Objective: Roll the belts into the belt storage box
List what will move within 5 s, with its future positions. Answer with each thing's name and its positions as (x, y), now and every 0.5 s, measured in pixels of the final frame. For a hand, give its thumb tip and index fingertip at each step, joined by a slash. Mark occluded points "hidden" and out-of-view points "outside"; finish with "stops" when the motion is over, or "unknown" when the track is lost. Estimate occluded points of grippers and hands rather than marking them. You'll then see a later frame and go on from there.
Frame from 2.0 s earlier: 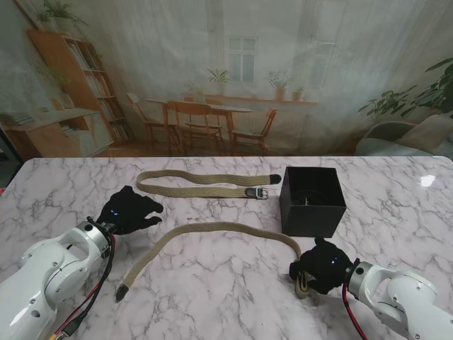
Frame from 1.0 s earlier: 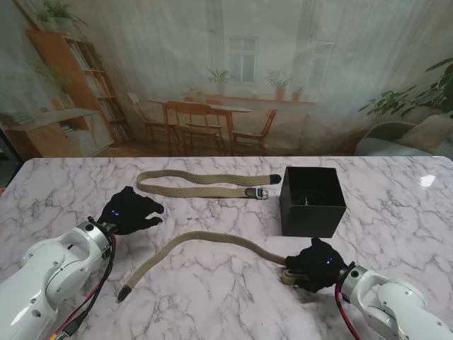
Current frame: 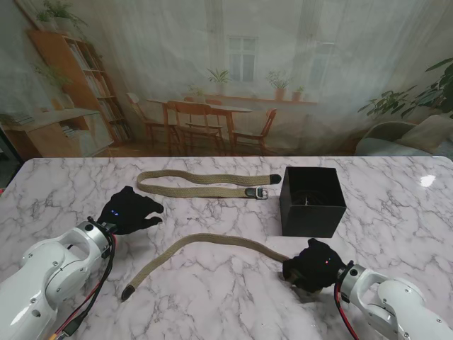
khaki woven belt: (229, 258) (232, 259) (234, 260) (235, 259) (235, 259) (236, 260) (236, 259) (237, 259) (239, 260) (241, 266) (242, 269)
right robot hand: (294, 284)/(286, 278) (299, 285)/(285, 275) (304, 286)/(283, 271) (305, 285)/(285, 268) (304, 285)/(285, 270) (287, 280)/(289, 272) (302, 285)/(287, 274) (310, 285)/(289, 275) (315, 285)/(291, 275) (310, 293)/(295, 278) (304, 295)/(292, 275)

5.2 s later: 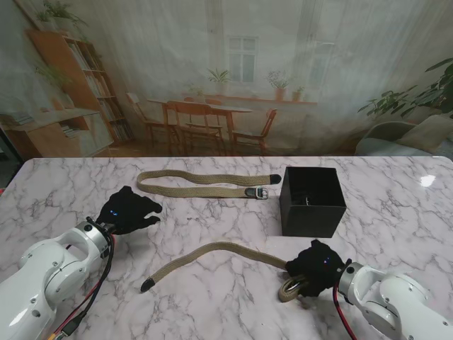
khaki woven belt: (241, 269) (239, 266) (239, 263) (242, 260) (245, 260) (245, 260) (245, 258) (248, 258) (251, 259) (254, 263) (255, 261)
right robot hand: (301, 293)/(290, 273) (293, 286)/(271, 266) (290, 282)/(272, 250) (288, 274)/(276, 244) (289, 272)/(282, 246) (288, 272)/(281, 248) (285, 269)/(272, 245) (283, 269)/(271, 251) (285, 281)/(277, 266) (296, 287)/(279, 271) (301, 281)/(281, 268)

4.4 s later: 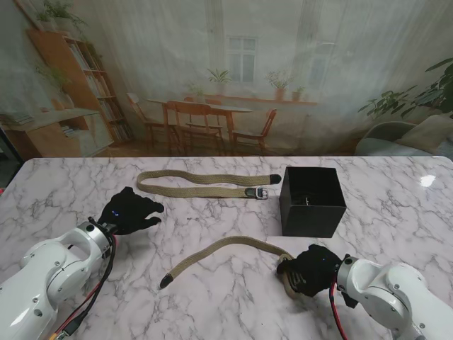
khaki woven belt: (253, 263) (255, 261) (255, 263) (254, 267) (253, 269) (255, 268) (257, 266) (259, 265) (262, 265) (266, 267) (269, 267)
right robot hand: (295, 288)/(279, 271) (300, 282)/(281, 268) (300, 281)/(280, 268) (291, 286)/(277, 271) (284, 282)/(274, 261) (280, 280)/(270, 268) (278, 278)/(265, 268) (279, 276)/(262, 259) (278, 280)/(268, 271) (283, 287)/(271, 270) (296, 284)/(274, 270)

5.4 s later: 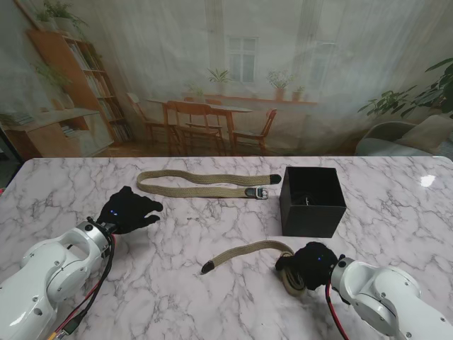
right robot hand: (303, 280)/(278, 268) (301, 280)/(278, 267) (297, 281)/(277, 266) (294, 282)/(279, 266) (288, 285)/(281, 264) (286, 285)/(278, 261) (283, 284)/(274, 257) (280, 281)/(264, 247) (281, 278)/(272, 247) (279, 277)/(263, 259) (278, 276)/(261, 259)

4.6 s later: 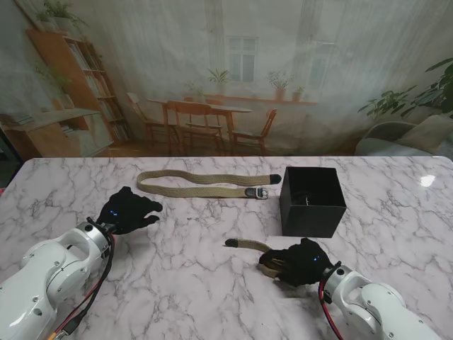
left robot hand: (159, 218)/(161, 209) (159, 218)/(161, 209) (159, 218)/(161, 209) (159, 218)/(161, 209) (159, 217)/(162, 208) (159, 217)/(162, 207) (159, 217)/(162, 207) (159, 216)/(162, 207) (162, 217)/(166, 207) (179, 223)/(185, 209) (196, 228)/(203, 211)
right robot hand: (279, 277)/(260, 261) (278, 276)/(261, 259) (277, 276)/(262, 256) (275, 275)/(258, 256) (274, 274)/(258, 261) (275, 275)/(262, 268) (276, 275)/(263, 267) (280, 280)/(265, 263) (282, 282)/(266, 263) (283, 280)/(267, 269) (283, 278)/(268, 274)

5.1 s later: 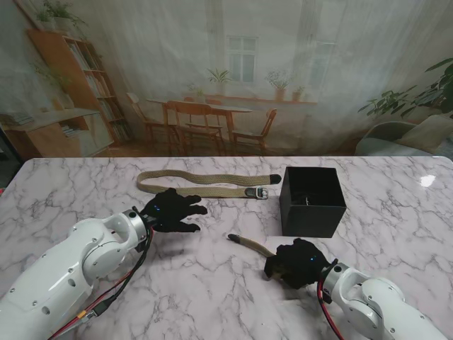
khaki woven belt: (277, 267) (271, 269) (266, 271) (263, 270) stops
left robot hand: (199, 229)/(206, 212) (210, 244)/(218, 226) (220, 258)/(229, 240) (216, 251)/(219, 243) (211, 255)/(214, 248) (209, 264)/(214, 258) (220, 278)/(224, 271) (232, 288)/(240, 283) (236, 289)/(247, 283) (237, 287)/(248, 277) (237, 286)/(248, 276)
right robot hand: (283, 278)/(268, 275) (277, 280)/(262, 277) (271, 281)/(257, 280) (267, 281)/(247, 266) (264, 280)/(241, 246) (260, 276)/(246, 242) (256, 274)/(242, 247) (254, 272)/(240, 255) (250, 275)/(239, 256) (246, 282)/(239, 255) (247, 285)/(238, 251)

